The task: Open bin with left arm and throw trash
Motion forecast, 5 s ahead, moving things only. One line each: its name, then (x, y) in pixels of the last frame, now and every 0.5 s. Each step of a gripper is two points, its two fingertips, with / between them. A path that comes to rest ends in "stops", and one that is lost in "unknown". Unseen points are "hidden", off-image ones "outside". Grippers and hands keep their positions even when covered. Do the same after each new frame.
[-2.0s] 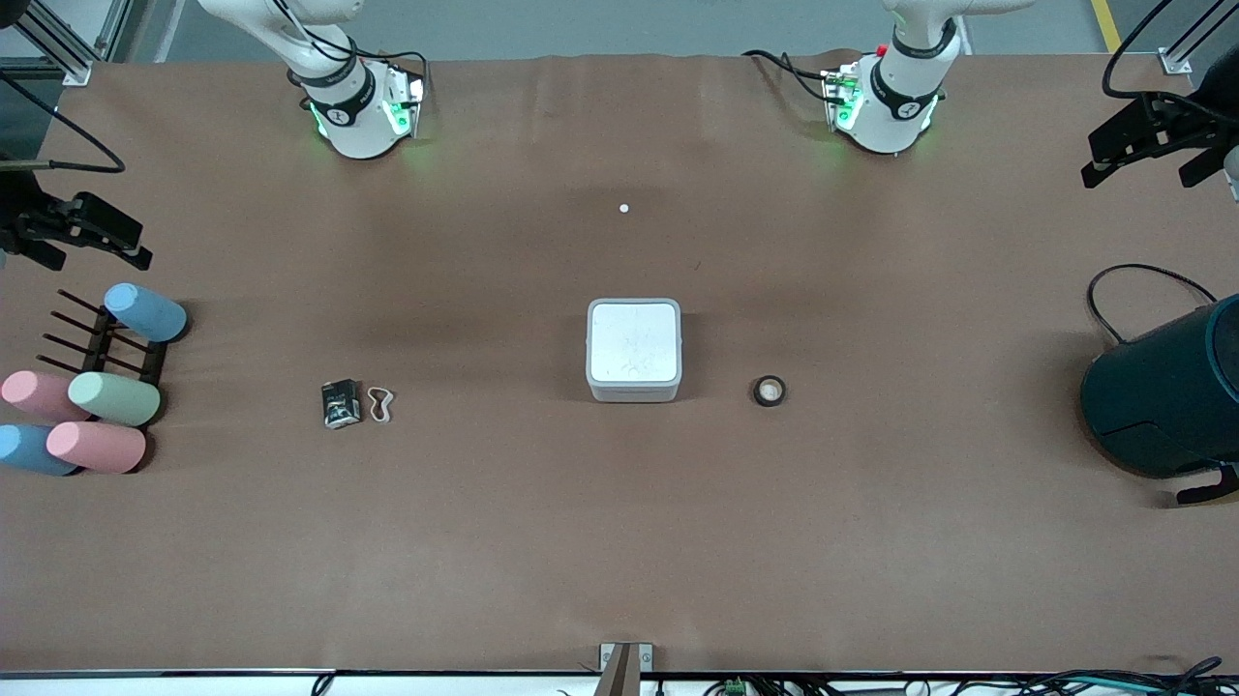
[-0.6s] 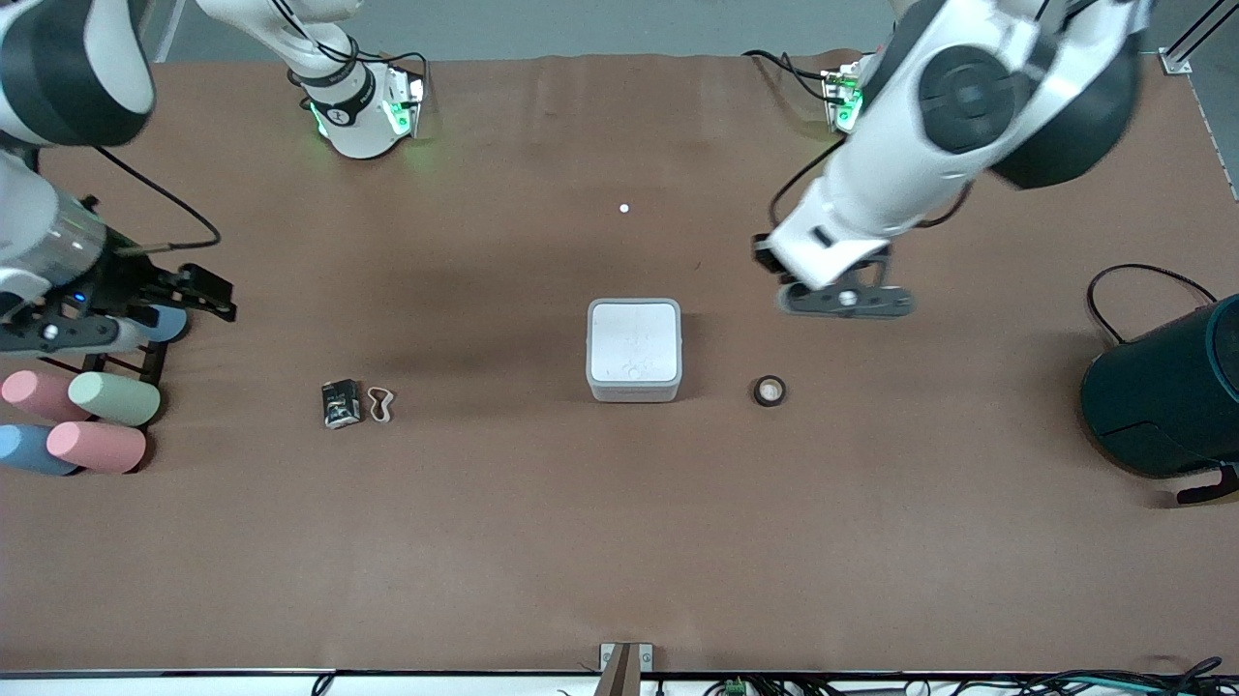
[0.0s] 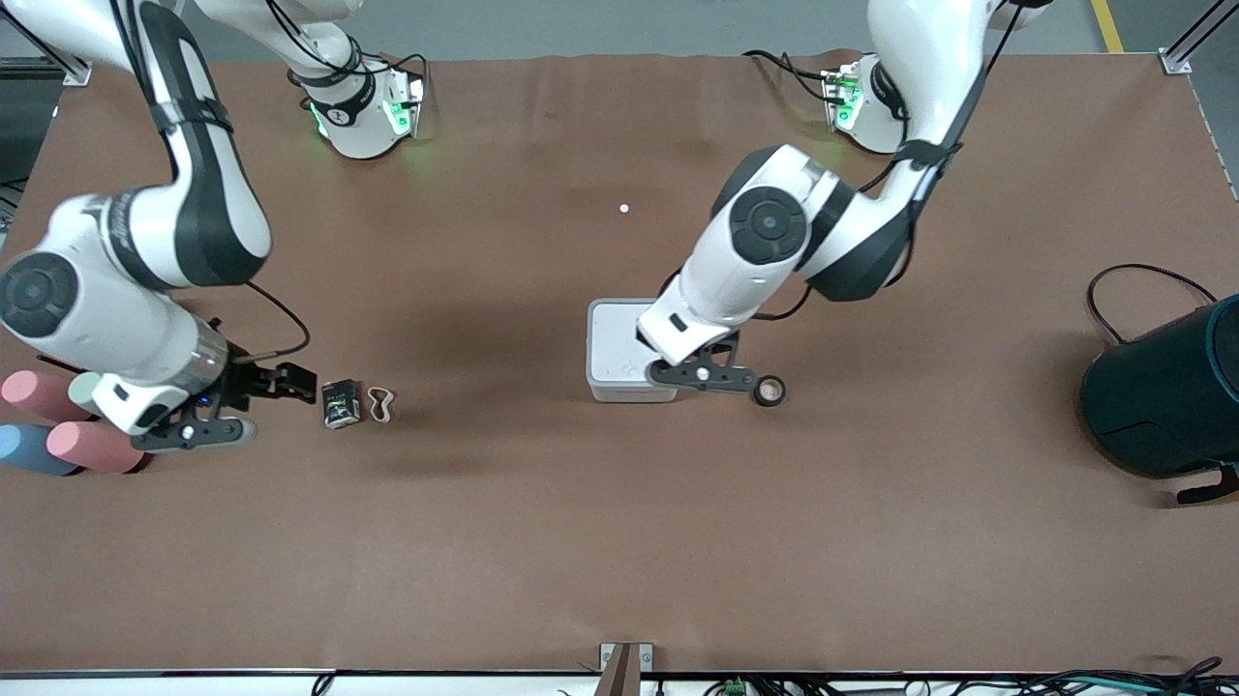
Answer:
pale looped band: (380, 404) (380, 404) hidden hidden hidden hidden hidden hidden (567, 360) (593, 359) (623, 358)
robot's left gripper: (666, 356)/(666, 356) (627, 366)/(628, 366) (621, 367)/(622, 367) (622, 369)/(622, 370) (680, 379)/(697, 381) (728, 417)/(783, 425) (735, 412)/(786, 421) (750, 405)/(792, 412) (743, 398)/(782, 403) (746, 393)/(782, 397) (754, 382)/(783, 385)
robot's right gripper: (249, 405)/(311, 398) (318, 427)/(374, 417) (344, 445)/(394, 426) (365, 443)/(408, 421) (363, 426)/(398, 407) (367, 416)/(384, 407) (393, 412)/(395, 410) (470, 405)/(473, 404) (556, 375)/(559, 375) (618, 354)/(621, 354) (581, 370)/(618, 370)

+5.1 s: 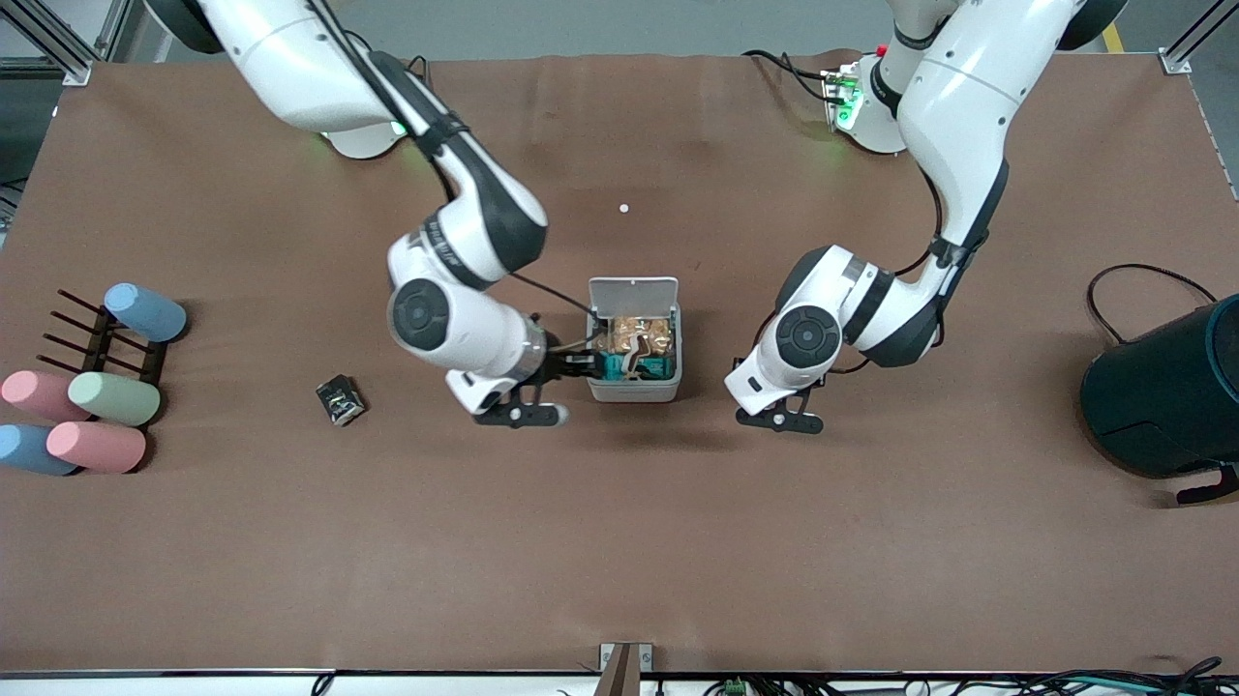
small black packet: (341, 400) hidden hidden hidden (341, 400) (342, 398) (344, 395) (389, 396) (479, 384) (583, 350) (629, 342)
robot's left gripper: (755, 380)/(785, 383) (700, 355)/(733, 361) (636, 342)/(668, 347) (621, 352)/(669, 356) (636, 362)/(696, 363) (816, 359)/(884, 361) (933, 288)/(1011, 284) (1003, 215)/(1087, 209) (1067, 219)/(1152, 215) (1068, 256)/(1155, 251) (1075, 242)/(1165, 241)
robot's right gripper: (564, 372)/(601, 371) (403, 398)/(458, 392) (346, 425)/(401, 407) (318, 431)/(366, 405) (320, 423)/(365, 396) (325, 420)/(366, 396) (339, 414)/(358, 403) (367, 417)/(385, 408) (479, 406)/(498, 402) (573, 370)/(593, 370) (614, 355)/(639, 356)

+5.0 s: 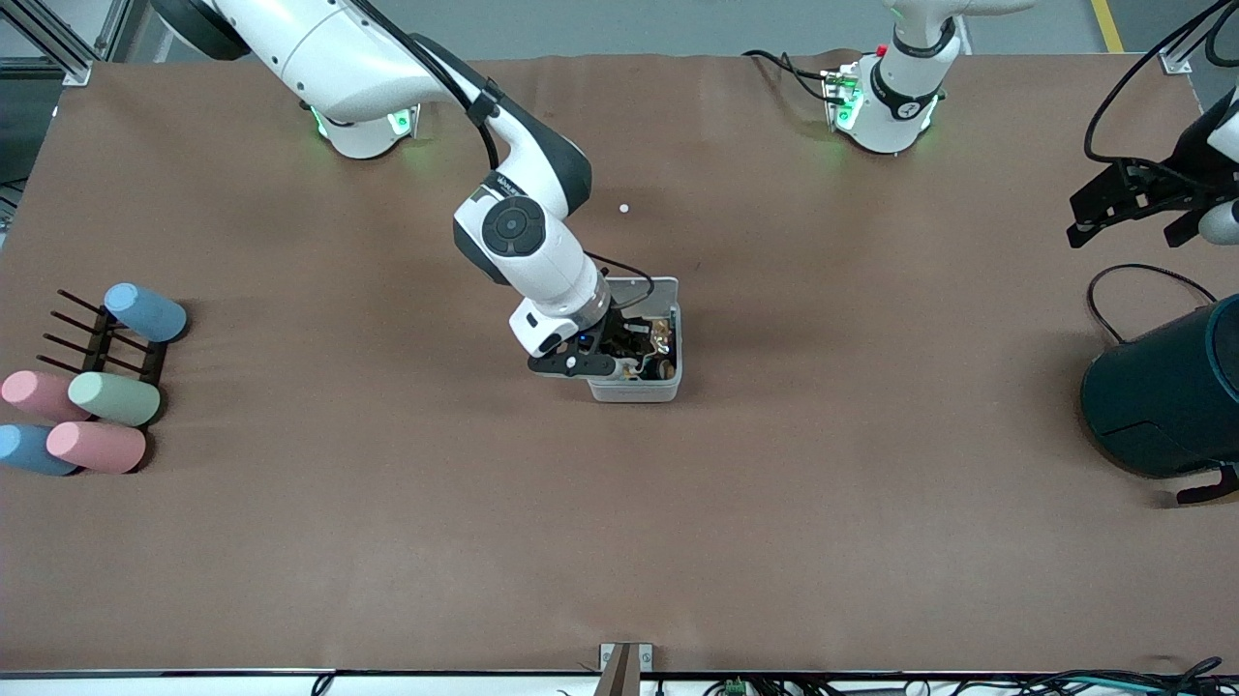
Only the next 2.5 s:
robot's left gripper: (1075, 242)/(1165, 241) (1074, 233)/(1164, 232) (1076, 220)/(1164, 219) (1049, 216)/(1129, 220) (1055, 225)/(1136, 227) (1063, 238)/(1142, 239)
robot's right gripper: (614, 355)/(639, 356) (589, 358)/(640, 360) (474, 368)/(532, 367) (293, 353)/(357, 342) (120, 285)/(192, 280) (16, 249)/(101, 251)

